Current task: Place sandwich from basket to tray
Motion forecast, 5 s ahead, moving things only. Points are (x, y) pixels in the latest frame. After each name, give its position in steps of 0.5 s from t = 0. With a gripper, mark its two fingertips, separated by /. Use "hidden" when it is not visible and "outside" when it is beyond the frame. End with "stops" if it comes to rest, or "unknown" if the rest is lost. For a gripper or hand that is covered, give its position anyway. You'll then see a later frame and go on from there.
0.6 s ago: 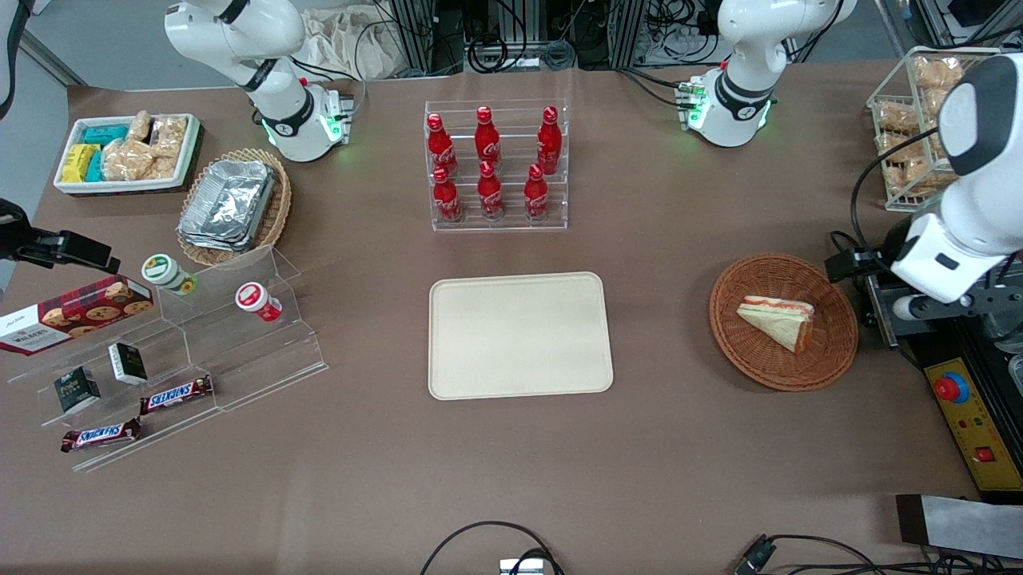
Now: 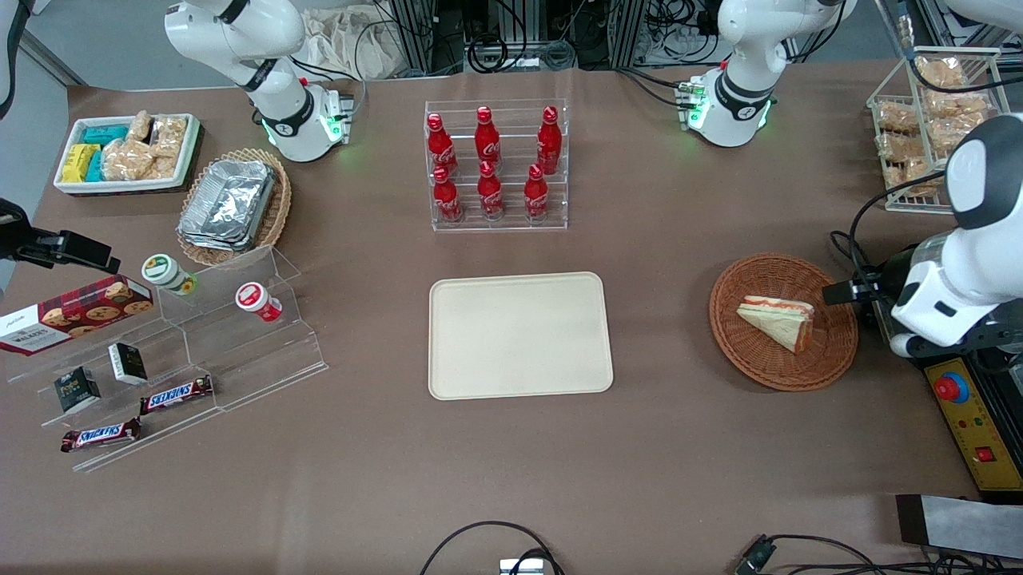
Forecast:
wrapped triangular sandwich: (778, 319) (778, 319) (778, 319) (777, 316) (776, 313) (737, 307) (638, 297) (607, 311) (595, 324) (590, 331) (590, 331)
right gripper: (863, 316)/(860, 294) (828, 326)/(829, 307) (793, 335)/(798, 319) (790, 334)/(793, 317) (788, 332)/(788, 315) (744, 325)/(748, 311) (635, 310)/(651, 307) (599, 322)/(616, 319) (586, 332)/(606, 330) (608, 333)/(630, 331) (665, 322)/(687, 319)

